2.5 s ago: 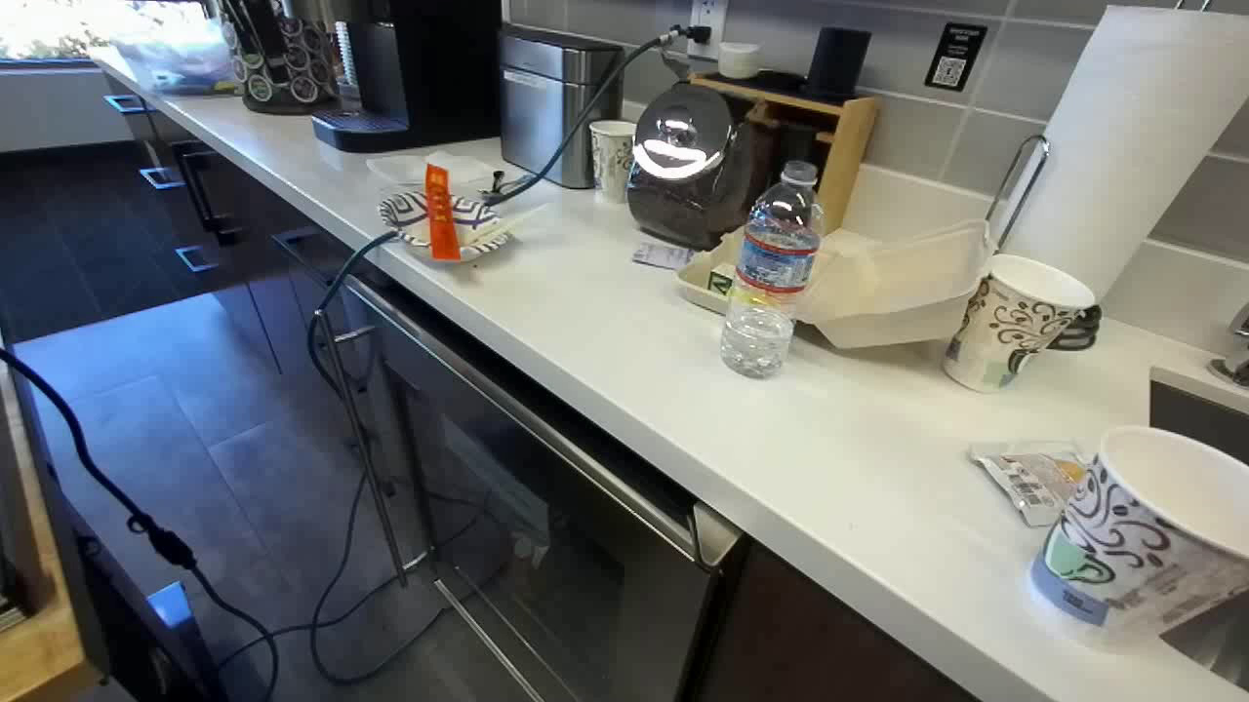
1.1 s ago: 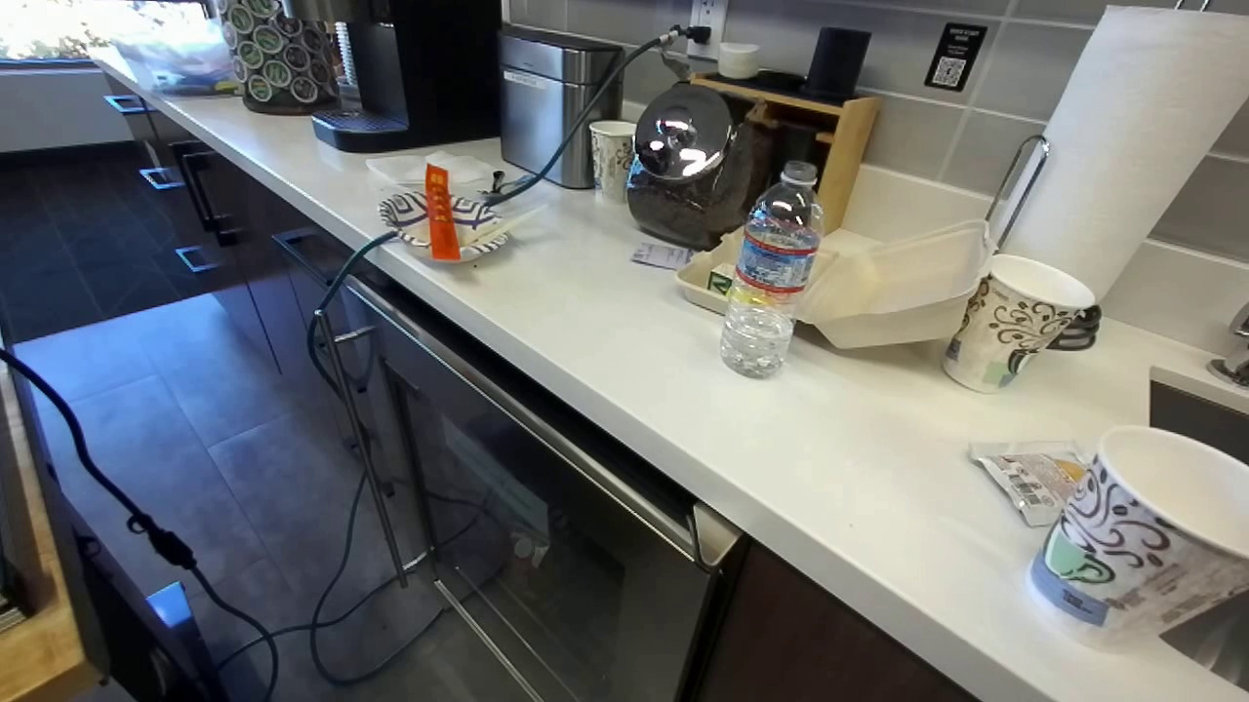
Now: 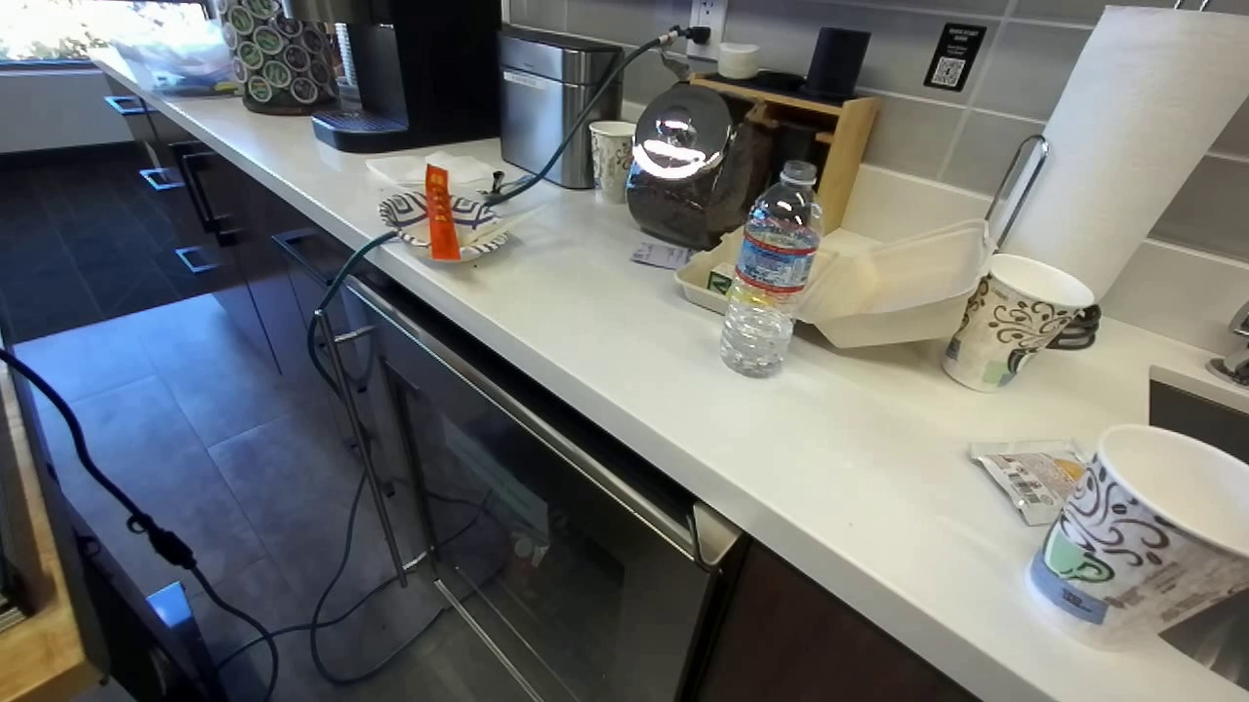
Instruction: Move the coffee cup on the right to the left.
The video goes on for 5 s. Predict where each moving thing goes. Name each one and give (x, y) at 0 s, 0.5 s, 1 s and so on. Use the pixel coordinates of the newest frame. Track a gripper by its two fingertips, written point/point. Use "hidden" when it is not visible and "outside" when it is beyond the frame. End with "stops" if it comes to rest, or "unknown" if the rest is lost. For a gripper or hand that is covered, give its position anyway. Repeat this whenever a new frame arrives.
black robot gripper: outside outside outside outside (1024, 196)/(1231, 203) (986, 300)/(1204, 359) (1004, 335)/(1214, 394) (1013, 370)/(1207, 429) (1001, 405)/(1165, 463) (1014, 439)/(1112, 477) (1043, 441)/(1065, 451)

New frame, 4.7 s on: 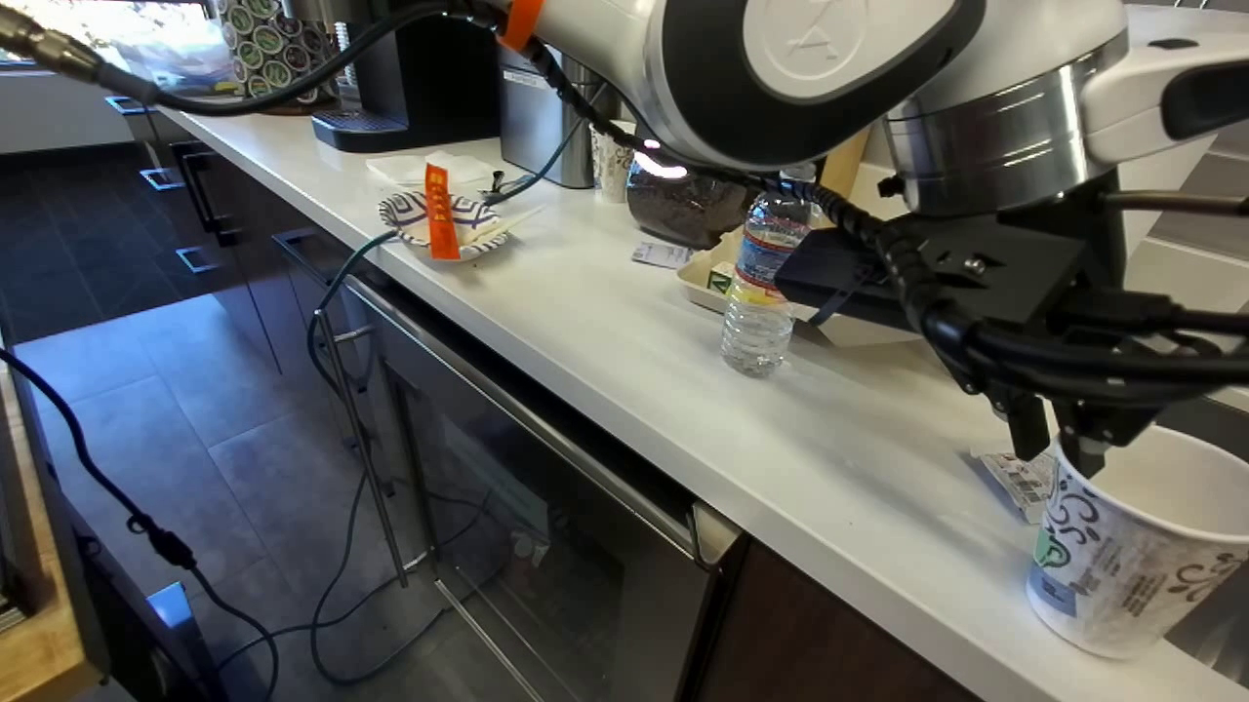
patterned paper coffee cup: (1136, 538) (1115, 469) (1028, 206) (856, 43) (670, 3) (640, 0) hidden hidden hidden (332, 91) (349, 142)
black robot gripper: (1032, 454)/(1083, 472) (1034, 389)/(1056, 397) outside outside outside outside outside outside outside (291, 70)/(299, 66) (315, 126)/(323, 120)

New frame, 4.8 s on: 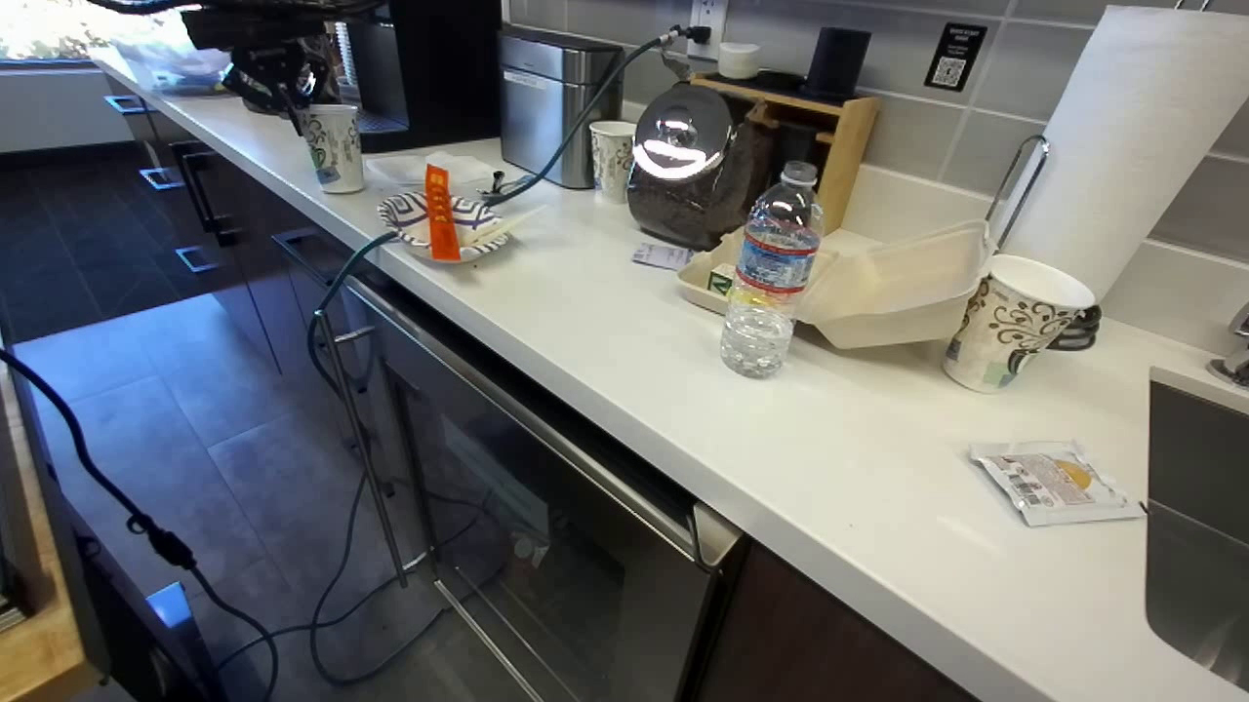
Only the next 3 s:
patterned paper coffee cup: (334, 148) (370, 134) (394, 127) (415, 131) (432, 142) stops
black robot gripper: (299, 131)/(306, 125) (337, 118)/(345, 113) (363, 109)/(371, 105) (384, 111)/(392, 107) (402, 118)/(410, 114) (393, 98)/(425, 88) (373, 70)/(433, 53)

